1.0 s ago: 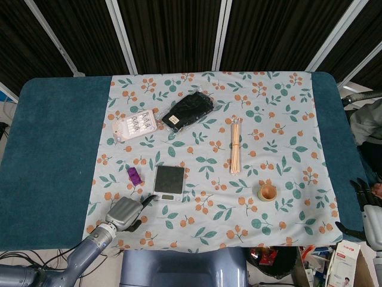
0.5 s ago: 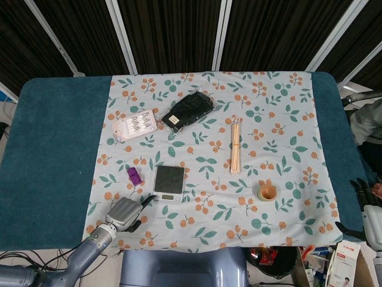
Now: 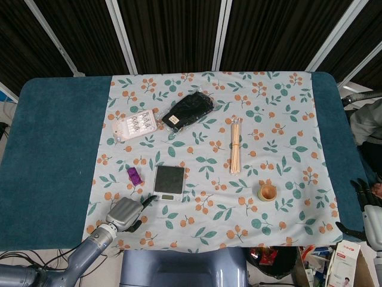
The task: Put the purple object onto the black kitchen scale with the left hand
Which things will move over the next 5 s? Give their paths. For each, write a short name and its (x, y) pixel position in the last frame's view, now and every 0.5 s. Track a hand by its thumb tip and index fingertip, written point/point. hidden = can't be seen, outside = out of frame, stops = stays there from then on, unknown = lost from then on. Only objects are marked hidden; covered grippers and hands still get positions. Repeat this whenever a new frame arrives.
left robot hand: (141, 221)/(157, 196) (140, 221)/(156, 195) (140, 220)/(156, 195) (139, 219)/(156, 195) (140, 219)/(157, 195) (141, 222)/(156, 195) (144, 211)/(158, 179) (130, 190)/(147, 162) (126, 185)/(143, 160) (131, 184)/(147, 164) (130, 185)/(144, 169)

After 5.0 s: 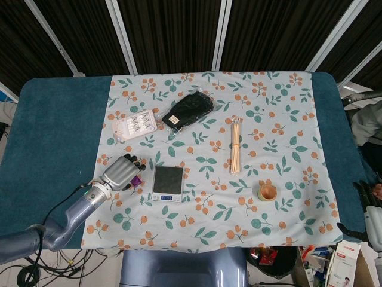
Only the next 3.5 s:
purple toy block: (134, 178) (133, 177) (147, 175) (161, 178) (165, 182) stops
left robot hand: (130, 185)/(144, 169) (131, 183)/(140, 170) (146, 181)/(153, 167) (158, 185)/(167, 170) (160, 192)/(177, 167) (149, 190)/(163, 161) (92, 199)/(99, 167) (57, 210)/(55, 173)

